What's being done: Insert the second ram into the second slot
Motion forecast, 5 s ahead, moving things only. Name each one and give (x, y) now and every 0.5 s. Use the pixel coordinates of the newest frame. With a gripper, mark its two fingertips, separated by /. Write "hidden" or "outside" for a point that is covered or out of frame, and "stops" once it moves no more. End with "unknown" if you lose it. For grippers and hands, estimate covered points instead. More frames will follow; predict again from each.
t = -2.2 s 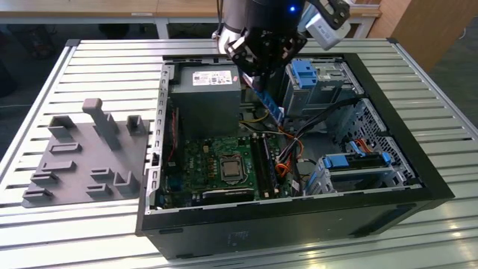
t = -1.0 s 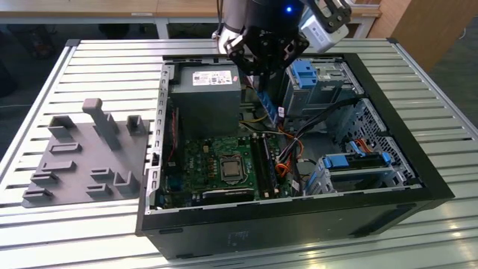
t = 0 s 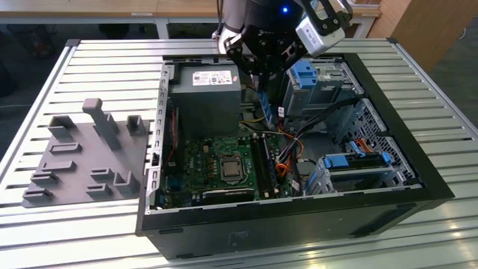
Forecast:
blue RAM stick: (263, 96) (262, 97) (262, 99) (263, 101) (263, 103) (262, 105) (262, 106) stops
gripper: (263, 89)/(261, 89) (263, 90)/(261, 90) (263, 91)/(261, 92) (263, 94)/(262, 94) (263, 95)/(262, 95) (263, 97)/(261, 97) stops

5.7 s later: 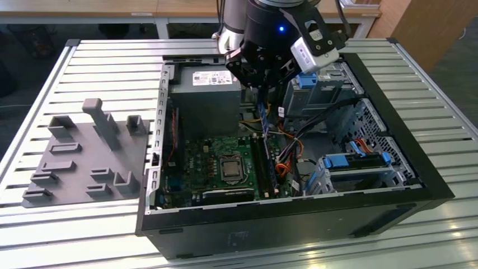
blue RAM stick: (261, 110) (261, 110) (261, 110) (261, 110) (261, 113) (261, 116) (261, 120) stops
gripper: (263, 101)/(261, 101) (263, 101)/(261, 101) (263, 101)/(261, 101) (263, 102)/(261, 102) (262, 104)/(260, 104) (261, 108)/(260, 108) (261, 109)/(259, 110) stops

